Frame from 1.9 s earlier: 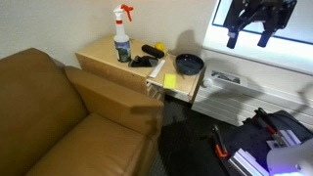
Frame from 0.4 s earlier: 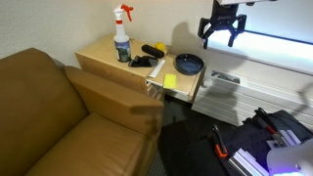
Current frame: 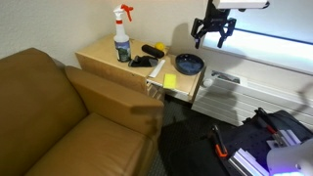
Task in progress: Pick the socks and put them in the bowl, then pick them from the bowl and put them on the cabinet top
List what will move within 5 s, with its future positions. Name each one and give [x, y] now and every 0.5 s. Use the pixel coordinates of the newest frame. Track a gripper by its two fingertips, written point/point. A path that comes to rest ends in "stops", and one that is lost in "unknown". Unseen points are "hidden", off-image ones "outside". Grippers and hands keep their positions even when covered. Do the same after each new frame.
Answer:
black and grey socks: [144, 62] [144, 62] [144, 62] [144, 62] [144, 62] [144, 62] [144, 62] [143, 61] [145, 60] [157, 63] [180, 64]
gripper: [218, 46]/[198, 47] [183, 48]/[169, 48] [173, 45]/[159, 45] [170, 48]/[158, 51] [160, 50]/[151, 56] [156, 50]/[147, 56] [152, 56]/[144, 62] [149, 59]/[142, 63] [149, 61]/[147, 61] [160, 63]/[159, 63] [185, 60]/[183, 60]

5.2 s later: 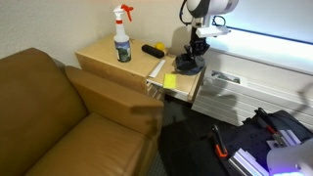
black and grey socks: [190, 65] [206, 66] [201, 64] [195, 61] [193, 63] [190, 63] stops
gripper: [195, 62]/[193, 63] [211, 65]/[209, 65] [211, 55]/[209, 54] [199, 59]/[197, 59] [199, 67]/[197, 66] [195, 62]/[193, 61] [195, 65]/[187, 62] [206, 55]/[192, 50] [208, 44]/[194, 38] [202, 52]/[188, 48] [199, 64]/[186, 63]

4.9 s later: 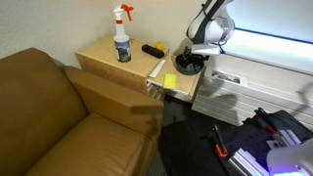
black and grey socks: [188, 63] [188, 64] [189, 65] [189, 64] [188, 62] [179, 44] [169, 27] [158, 32] [147, 45] [145, 51] [144, 57]
gripper: [199, 64]/[186, 62] [197, 65]/[183, 63] [195, 67]/[184, 65] [192, 69]/[187, 68] [193, 68]/[191, 67] [200, 48]/[198, 47] [175, 23]/[173, 22] [169, 25]/[168, 24] [151, 44]/[149, 43] [147, 50]/[146, 49] [147, 57]/[145, 56]

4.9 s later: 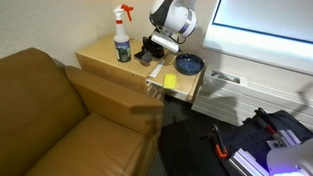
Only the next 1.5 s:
black and grey socks: [145, 57] [143, 60] [141, 62] [140, 62]
gripper: [147, 56]/[145, 55] [145, 59]/[144, 58] [147, 61]/[141, 59] [161, 58]/[148, 53]

